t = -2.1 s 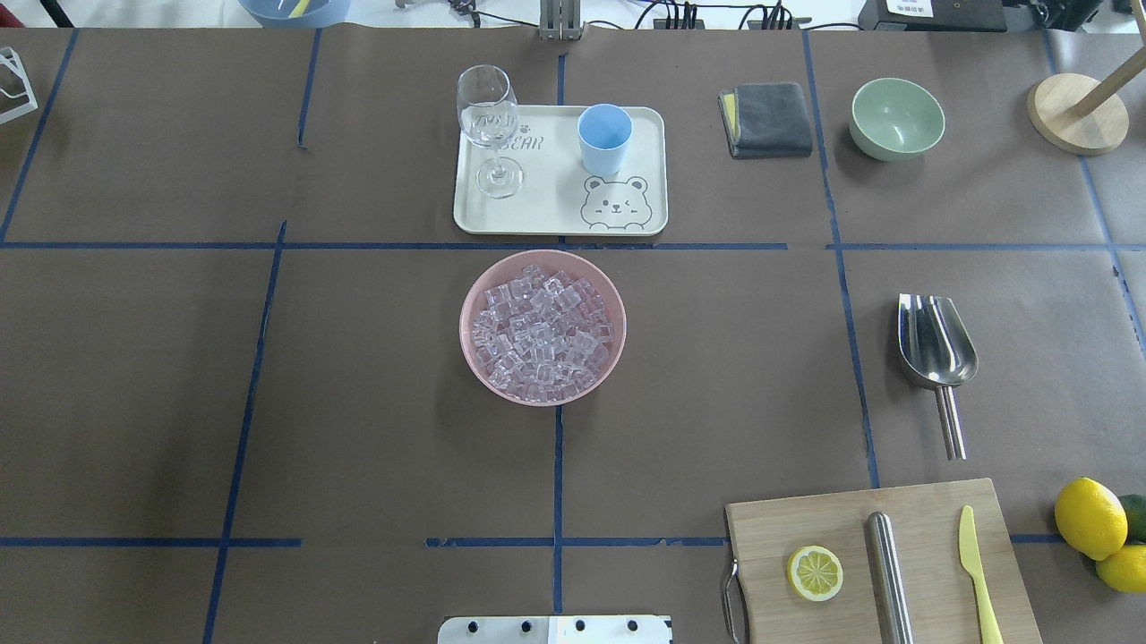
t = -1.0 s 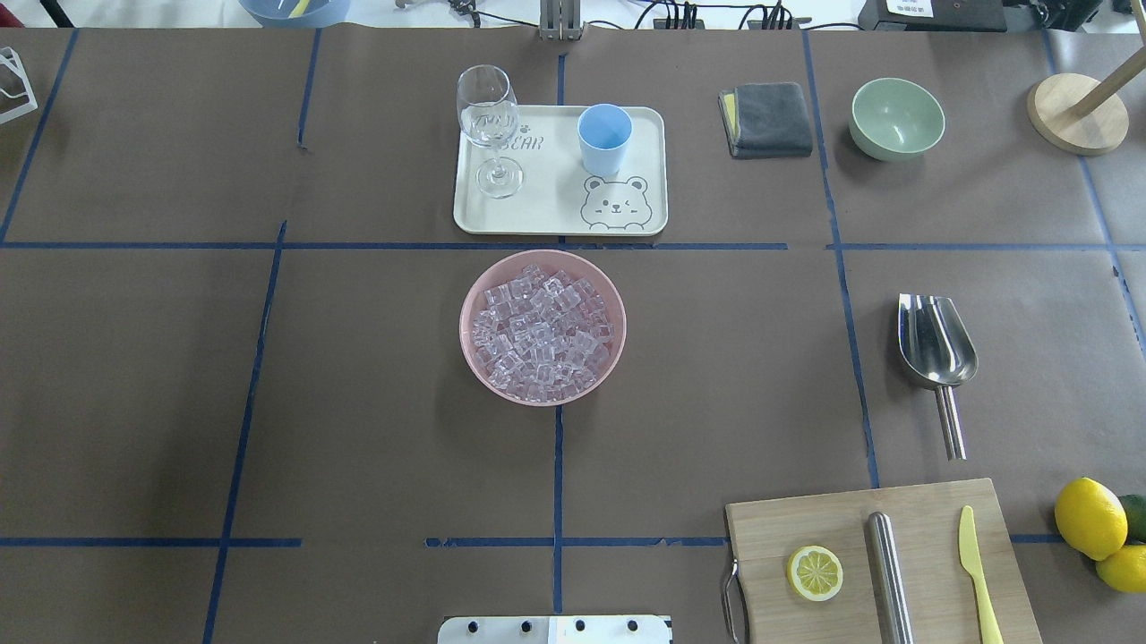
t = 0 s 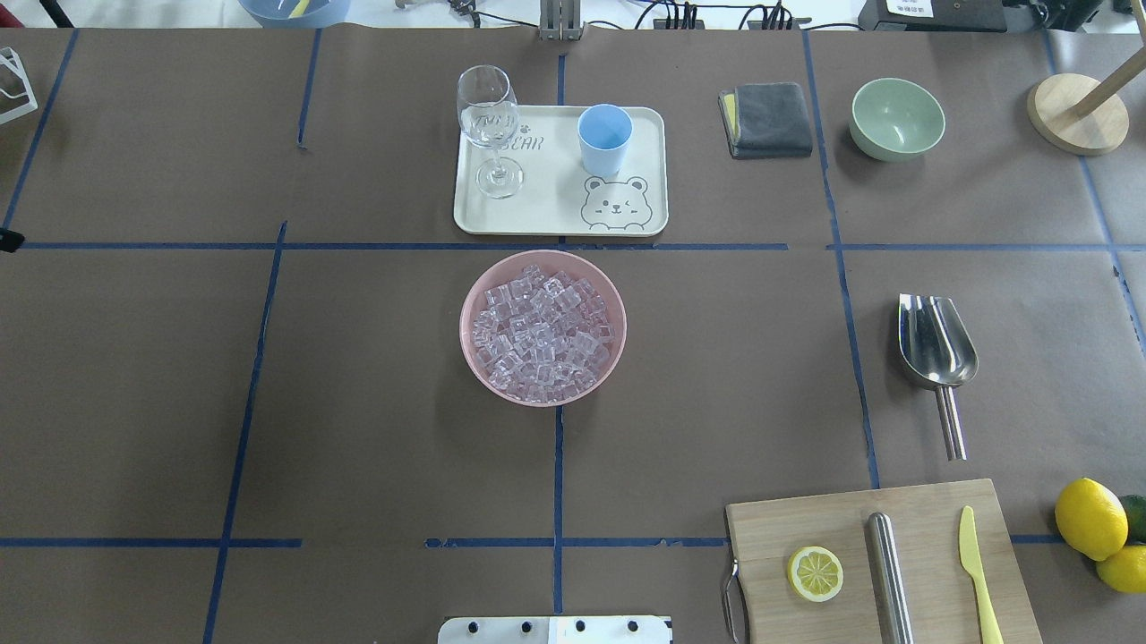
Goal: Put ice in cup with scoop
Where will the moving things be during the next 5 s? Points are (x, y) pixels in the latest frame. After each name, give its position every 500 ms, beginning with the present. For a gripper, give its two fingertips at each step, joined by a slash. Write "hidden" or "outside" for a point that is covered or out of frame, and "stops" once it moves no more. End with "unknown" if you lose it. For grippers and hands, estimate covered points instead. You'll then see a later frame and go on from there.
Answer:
metal ice scoop: (938, 356) (938, 356) (938, 356) (938, 356) (938, 356) (938, 356) (938, 356) (938, 356) (938, 350) (937, 325) (891, 248)
robot's left gripper: outside/(19, 244) (140, 218)/(152, 282) (221, 241)/(225, 306) (290, 271)/(290, 335) (333, 299)/(330, 364) (353, 316)/(344, 382) (355, 320)/(346, 385) (357, 326)/(348, 391) stops
robot's right gripper: outside outside (1049, 240)/(1111, 250) (977, 279)/(1041, 291) (915, 326)/(983, 338) (901, 386)/(970, 391) (906, 422)/(975, 423) (919, 430)/(961, 431) (932, 431)/(948, 431) (925, 399)/(941, 400) (901, 331)/(915, 326)

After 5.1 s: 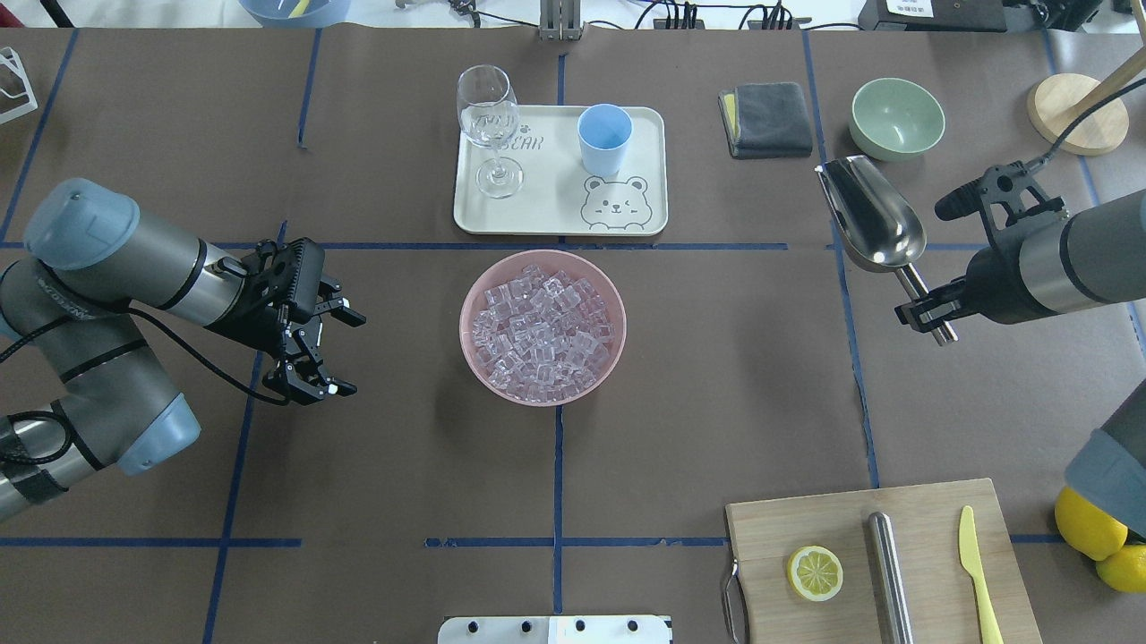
metal ice scoop: (879, 229) (861, 192) (809, 199) (770, 223) (737, 248) (704, 274) (705, 275) (702, 272) (691, 270) (677, 272) (665, 277)
robot's left gripper: (357, 329)/(348, 393) (358, 333)/(349, 396) (360, 334)/(350, 397) (359, 334)/(349, 397) (361, 335)/(352, 398) (373, 338)/(362, 402) (394, 348)/(382, 412) (420, 359)/(407, 423) stops
robot's right gripper: (897, 315)/(911, 308) (880, 258)/(894, 248) (867, 272)/(878, 259) (843, 258)/(851, 241) (806, 304)/(811, 287) (790, 303)/(794, 285) (796, 303)/(799, 285) (791, 284)/(794, 266) (773, 255)/(774, 237) (759, 258)/(758, 240) (756, 272)/(753, 253)

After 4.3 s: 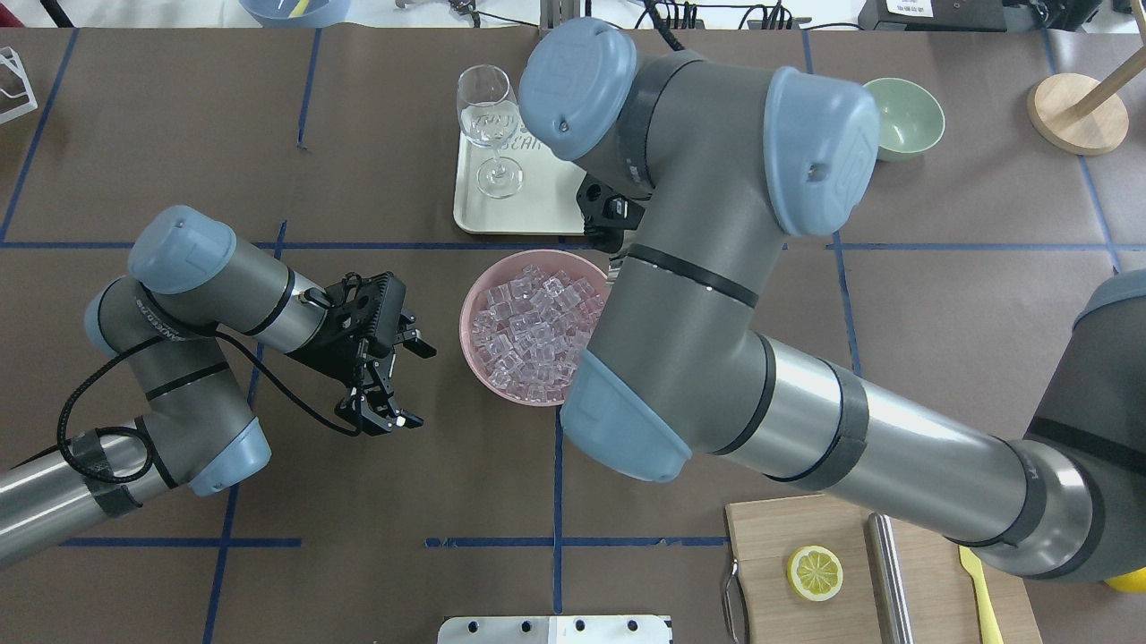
metal ice scoop: (682, 270) (670, 275) (658, 280) (637, 295) (629, 301) (627, 302) (618, 304) (605, 307) (596, 310) (589, 314) (583, 319)
robot's left gripper: (427, 362)/(414, 425) (425, 363)/(413, 426) (425, 364)/(412, 427) (427, 364)/(415, 427) (440, 349)/(432, 412) (452, 335)/(447, 397) (457, 323)/(455, 384) stops
robot's right gripper: (767, 251)/(767, 232) (756, 268)/(755, 250) (752, 273)/(748, 255) (738, 278)/(733, 260) (736, 279)/(732, 261) (735, 280)/(730, 262) (733, 280)/(729, 262) (719, 279)/(715, 261) (702, 289)/(697, 272) (692, 301)/(687, 284) (686, 305)/(681, 289)

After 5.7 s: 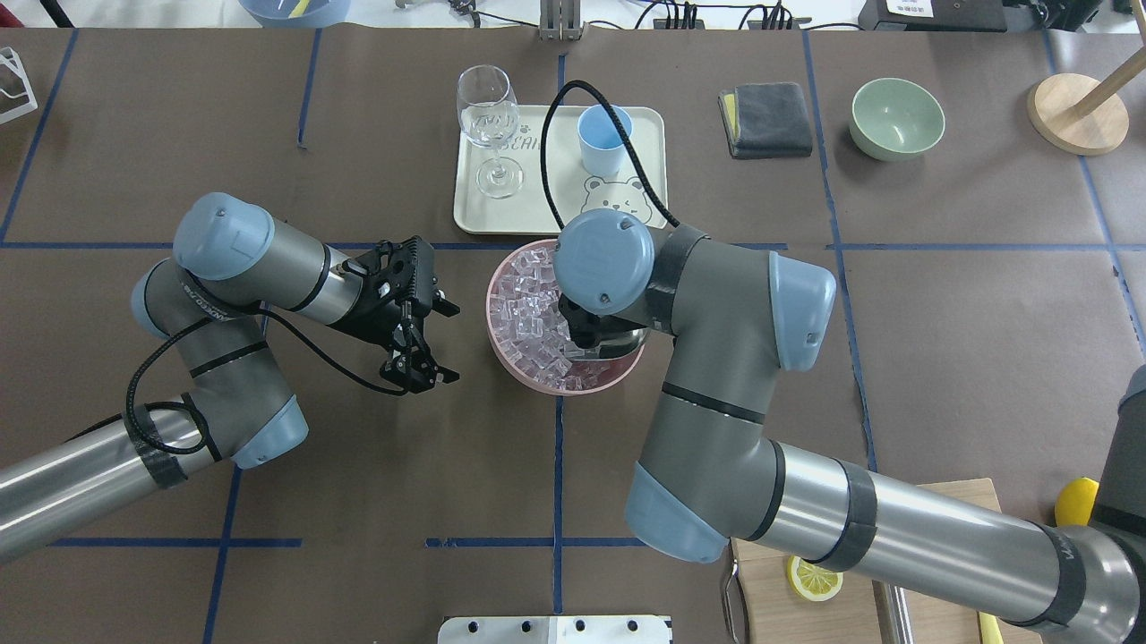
metal ice scoop: (598, 324) (590, 319) (565, 309) (559, 293) (571, 247) (611, 178) (639, 157) (663, 152) (686, 146) (682, 146) (671, 142)
pink bowl of ice: (568, 317) (566, 313) (546, 313) stops
robot's left gripper: (451, 320)/(450, 380) (450, 319)/(448, 379) (449, 318)/(448, 379) (446, 313)/(445, 373) (432, 309)/(431, 368) (366, 269)/(369, 329) (203, 200)/(221, 257) (12, 139)/(56, 189) outside outside outside
robot's right gripper: (697, 314)/(694, 299) (685, 321)/(683, 306) (663, 317)/(663, 302) (647, 310)/(647, 294) (656, 276)/(656, 260) (688, 224)/(691, 209) (749, 191)/(754, 176) (776, 191)/(784, 178) (756, 205)/(765, 194) (744, 214)/(754, 203) (717, 196)/(727, 186)

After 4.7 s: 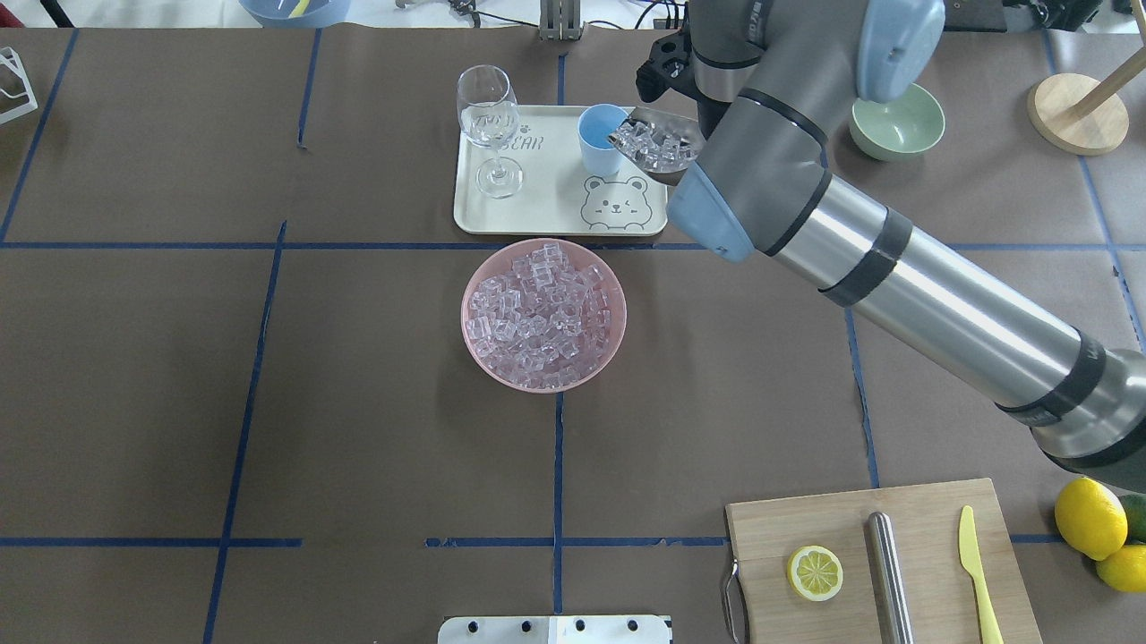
metal ice scoop: (675, 147) (668, 140) (661, 132) (655, 125) (652, 117) (672, 113) (747, 122) (816, 166) (883, 228) (950, 291) (952, 315)
robot's right gripper: (730, 207)/(741, 196) (718, 194)/(729, 184) (725, 189)/(736, 178) (715, 181)/(727, 170) (708, 176)/(720, 165) (712, 178)/(725, 167) (785, 191)/(798, 180) (900, 241)/(916, 233) (983, 312)/(1002, 307) (977, 370)/(995, 368) (948, 403)/(965, 402)

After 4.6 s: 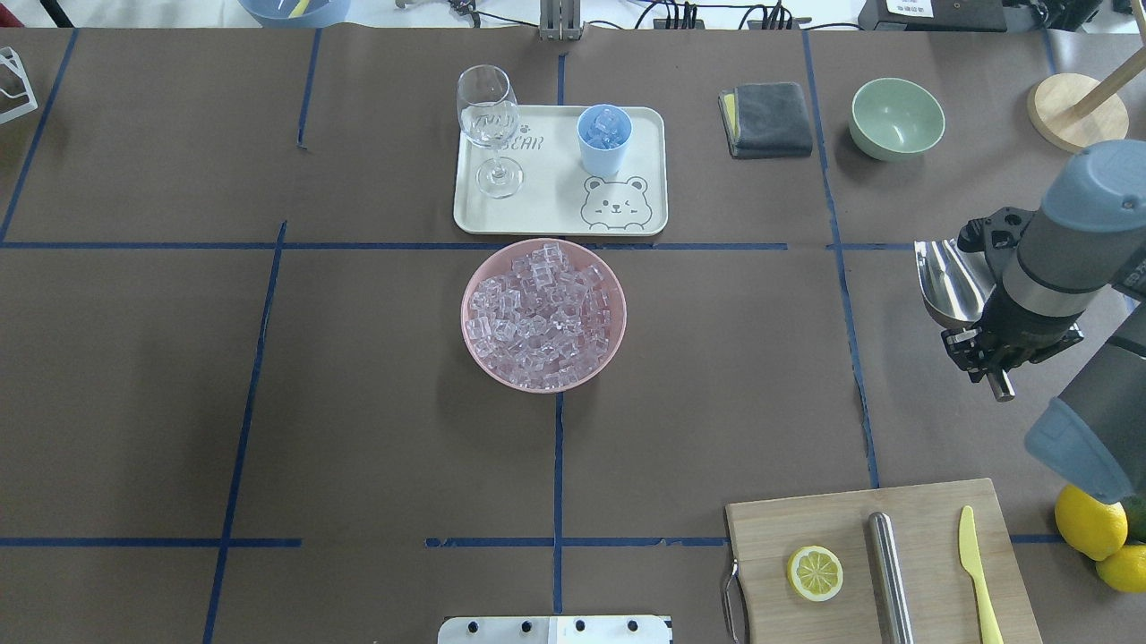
metal ice scoop: (958, 299) (951, 317) (945, 336) (940, 345) stops
robot's right gripper: (973, 375)/(990, 373) (947, 405)/(964, 404) (946, 412)/(964, 411) (928, 409)/(989, 407) (943, 351)/(1021, 349) (1066, 274)/(1140, 261) outside outside outside outside outside

